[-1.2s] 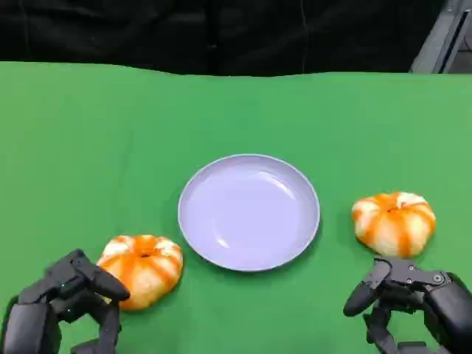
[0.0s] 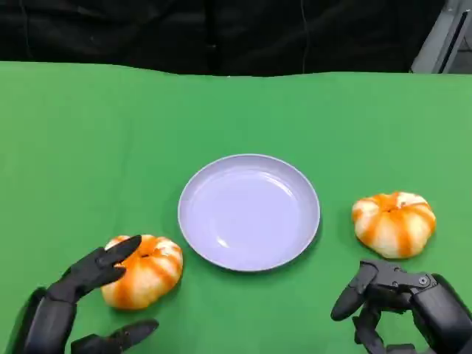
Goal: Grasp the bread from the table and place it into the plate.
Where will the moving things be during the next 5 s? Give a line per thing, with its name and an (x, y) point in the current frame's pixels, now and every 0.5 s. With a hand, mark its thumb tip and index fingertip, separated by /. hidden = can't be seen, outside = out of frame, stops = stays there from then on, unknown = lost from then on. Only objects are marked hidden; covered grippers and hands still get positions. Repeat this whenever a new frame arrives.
orange and white striped bread: (140, 271) (140, 271) (140, 271) (140, 271) (138, 271) (136, 255) (145, 229) (171, 201) (202, 188) (227, 191) (235, 217)
hand on the left: (156, 324)/(139, 238) (153, 311)/(151, 227) (151, 306)/(160, 229) (150, 310)/(164, 247) (152, 297)/(164, 257) (149, 284)/(159, 247) (156, 263)/(167, 225) (180, 236)/(192, 198) (212, 219)/(224, 183) (237, 221)/(248, 186) (246, 239)/(263, 172)

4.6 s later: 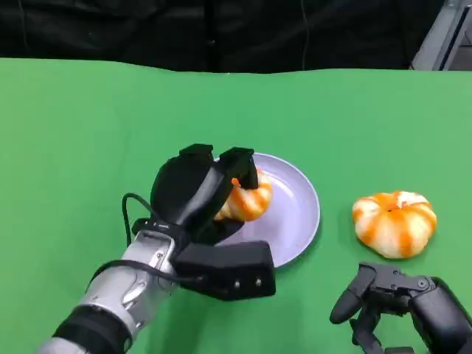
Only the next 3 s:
orange and white striped bread: (232, 192) (235, 223) stops
hand on the left: (242, 222)/(252, 187) (247, 243)/(266, 169) (232, 258)/(248, 176) (216, 273)/(230, 183) (197, 291)/(211, 202) (164, 317)/(183, 267) (145, 333)/(166, 307)

